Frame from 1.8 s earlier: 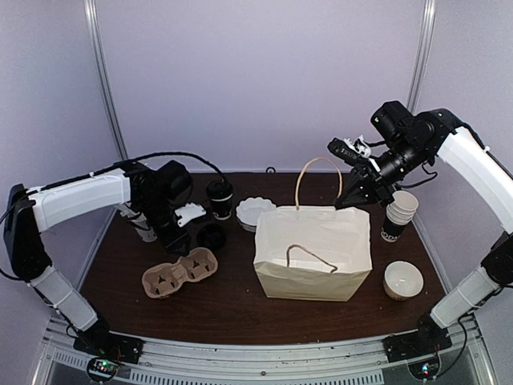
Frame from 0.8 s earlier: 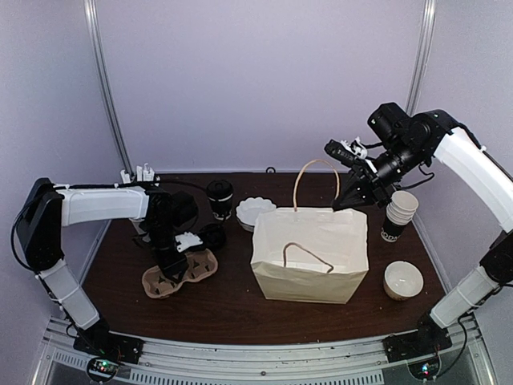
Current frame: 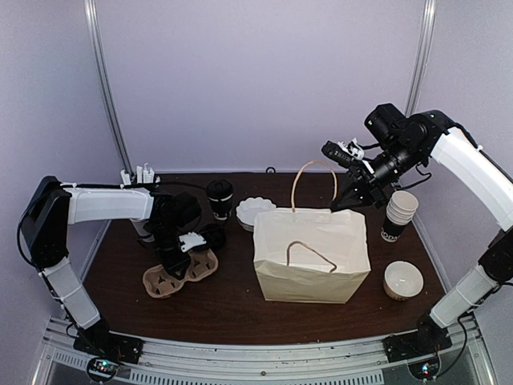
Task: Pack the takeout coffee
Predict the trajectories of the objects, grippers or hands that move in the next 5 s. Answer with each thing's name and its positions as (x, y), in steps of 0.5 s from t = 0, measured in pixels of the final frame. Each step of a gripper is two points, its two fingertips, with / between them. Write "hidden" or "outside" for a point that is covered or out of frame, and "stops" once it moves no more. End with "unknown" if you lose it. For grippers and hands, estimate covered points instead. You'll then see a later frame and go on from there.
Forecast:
cream paper bag: (310, 254) (311, 254) (307, 255) (302, 256) (300, 256) (300, 254) (297, 255) (288, 253) (280, 250) (279, 248) (279, 253)
brown cardboard cup carrier: (180, 273) (198, 214) (252, 178) (298, 173) (309, 196) (304, 229) (304, 252) (298, 255) (293, 248) (292, 242) hidden
robot's left gripper: (177, 272)/(181, 278) (186, 217)/(192, 224) (240, 165)/(242, 174) (300, 181)/(300, 191) (301, 199)/(300, 210) (293, 232)/(293, 243) (292, 252)/(290, 263) (285, 254)/(284, 265) (279, 250)/(279, 262) (275, 244)/(275, 255) (275, 246)/(275, 257)
robot's right gripper: (331, 208)/(331, 208) (330, 210)/(330, 210) (324, 211)/(324, 211) (324, 209)/(324, 209) (325, 207)/(325, 207) (325, 207)/(325, 207) (324, 208)/(324, 208) (336, 197)/(332, 185) (361, 217)/(353, 205) (354, 267)/(336, 242) (288, 259)/(287, 256)

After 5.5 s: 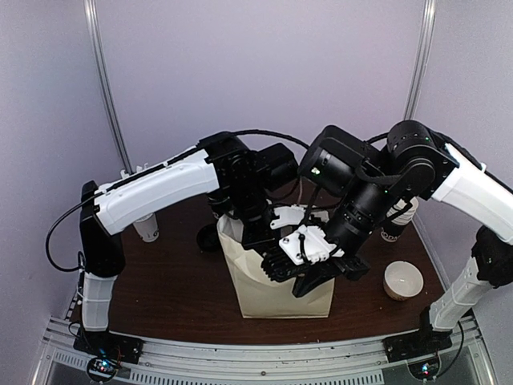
cream paper bag: (278, 261) (282, 271) (282, 277) (276, 280) (275, 279) (277, 278) (278, 278) (274, 250) (272, 250) (276, 253) (277, 252)
brown cardboard cup carrier: hidden hidden hidden hidden hidden hidden hidden (274, 257) (266, 262) stops
robot's left gripper: (275, 252)/(275, 263) (282, 257)/(282, 268) (274, 266)/(273, 276) (266, 279)/(265, 291) (261, 281)/(261, 292) (260, 287)/(260, 299) (262, 284)/(261, 303) (265, 257)/(265, 284) (270, 262)/(270, 283) (272, 269)/(273, 289) (273, 266)/(275, 285)
robot's right gripper: (297, 295)/(297, 295) (295, 298)/(295, 298) (293, 297)/(293, 297) (315, 302)/(294, 280) (373, 216)/(358, 186) (364, 225)/(350, 198) (362, 223)/(349, 195) (354, 229)/(342, 203) (347, 228)/(336, 204) (341, 215)/(334, 193) (332, 201)/(326, 182)

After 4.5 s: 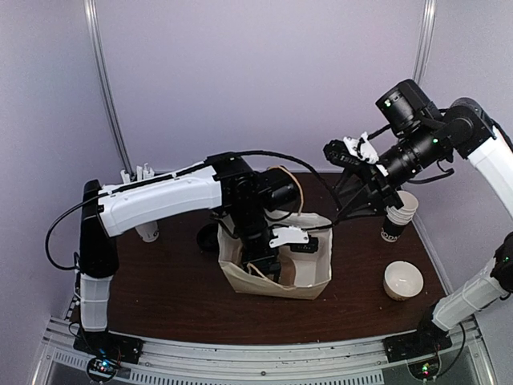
cream paper bag: (276, 253) (277, 252) (278, 254) (278, 255) (278, 255) (277, 255) (274, 251) (281, 252) (290, 253) stops
robot's left gripper: (272, 270)/(273, 289) (273, 266)/(275, 285) (265, 270)/(266, 288) (264, 269)/(266, 286) (264, 268)/(267, 285) (264, 268)/(266, 285) (262, 270)/(264, 286) (274, 264)/(272, 283) (289, 245)/(290, 267) (287, 211)/(290, 240) (256, 174)/(269, 199)
robot's right gripper: (339, 218)/(333, 198) (331, 210)/(324, 191) (319, 163)/(320, 152) (314, 196)/(312, 185) (302, 204)/(300, 195) (292, 212)/(291, 209) (299, 184)/(299, 184) (303, 174)/(303, 174) (304, 174)/(304, 174) (306, 178)/(309, 171) (341, 191)/(335, 170)

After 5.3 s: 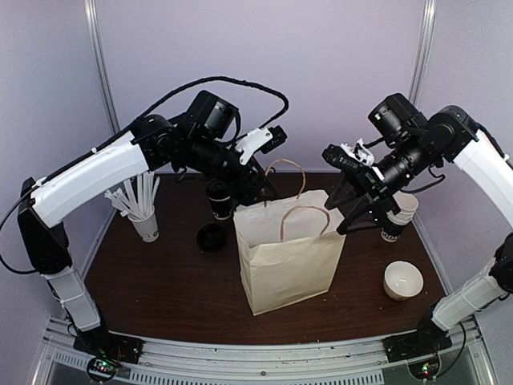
cream paper bag: (289, 250) (294, 231) (296, 215) (294, 214) (307, 232) (315, 242) (315, 242) (313, 240) (319, 265) (320, 274) (313, 242)
robot's left gripper: (263, 175)/(277, 196) (279, 157)/(280, 158) (280, 113)/(280, 113) (282, 123)/(282, 123) (268, 123)/(289, 139) (265, 150)/(280, 169) (298, 179)/(306, 192) (307, 178)/(308, 179) (317, 226)/(317, 232) (314, 241)/(314, 258) (303, 175)/(311, 191)
robot's right gripper: (340, 231)/(328, 207) (312, 192)/(312, 192) (324, 143)/(324, 143) (317, 158)/(317, 158) (322, 167)/(321, 136) (348, 173)/(352, 150) (354, 169)/(362, 152) (355, 165)/(365, 149) (355, 170)/(365, 154) (355, 171)/(364, 155) (362, 173)/(365, 157)

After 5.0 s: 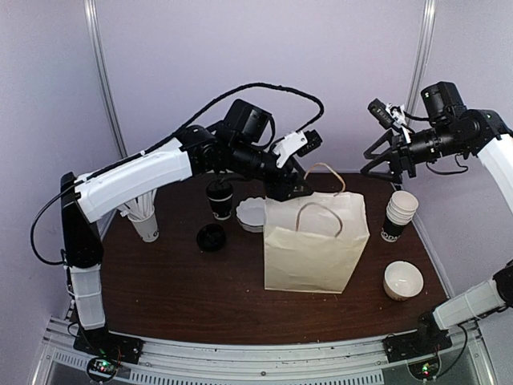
cream paper bag: (313, 242) (315, 238) (315, 237) (316, 222) (317, 198) (314, 201) (317, 208) (323, 218) (324, 221) (325, 222) (327, 197)
robot's left gripper: (305, 178)/(313, 194) (292, 171)/(302, 188) (289, 187)/(292, 216) (324, 188)/(324, 188) (314, 132)/(314, 132) (312, 146)/(312, 147) (308, 154)/(312, 165) (274, 160)/(285, 196) (294, 170)/(304, 201) (323, 171)/(324, 173) (318, 131)/(318, 131)
robot's right gripper: (362, 172)/(366, 156) (350, 183)/(353, 169) (337, 181)/(340, 167) (334, 150)/(334, 150) (342, 107)/(342, 107) (337, 114)/(337, 114) (332, 123)/(334, 121) (339, 142)/(349, 130) (350, 160)/(360, 145) (341, 153)/(341, 153) (339, 106)/(339, 106)

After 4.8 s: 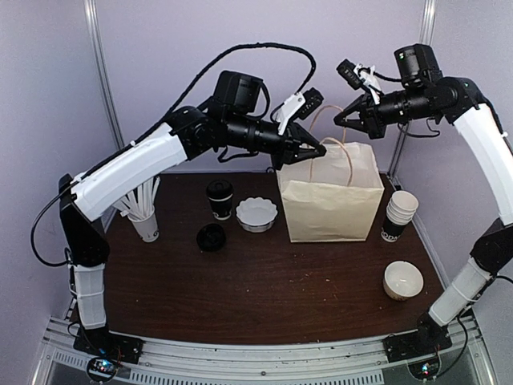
cream paper bag: (329, 192) (321, 206) (309, 198) (305, 205) (303, 218) (298, 231) (297, 232) (299, 240) (298, 265) (284, 316) (292, 291)
brown cardboard cup carrier: hidden hidden hidden hidden hidden hidden hidden hidden (286, 272) (278, 305) (282, 296)
robot's left gripper: (323, 151)/(324, 152) (308, 113)/(308, 113) (305, 141)/(305, 141) (303, 141)/(303, 141) (302, 144)/(304, 149) (261, 151)/(269, 187) (279, 136)/(290, 160) (300, 160)/(300, 161) (302, 204)/(302, 205) (292, 266)/(292, 267) (306, 229)/(306, 229)
robot's right gripper: (336, 121)/(336, 121) (337, 107)/(337, 107) (331, 118)/(331, 118) (326, 124)/(326, 124) (321, 135)/(324, 130) (332, 149)/(341, 130) (336, 194)/(333, 170) (351, 199)/(347, 172) (359, 188)/(360, 165) (356, 192)/(358, 170) (360, 188)/(359, 167)

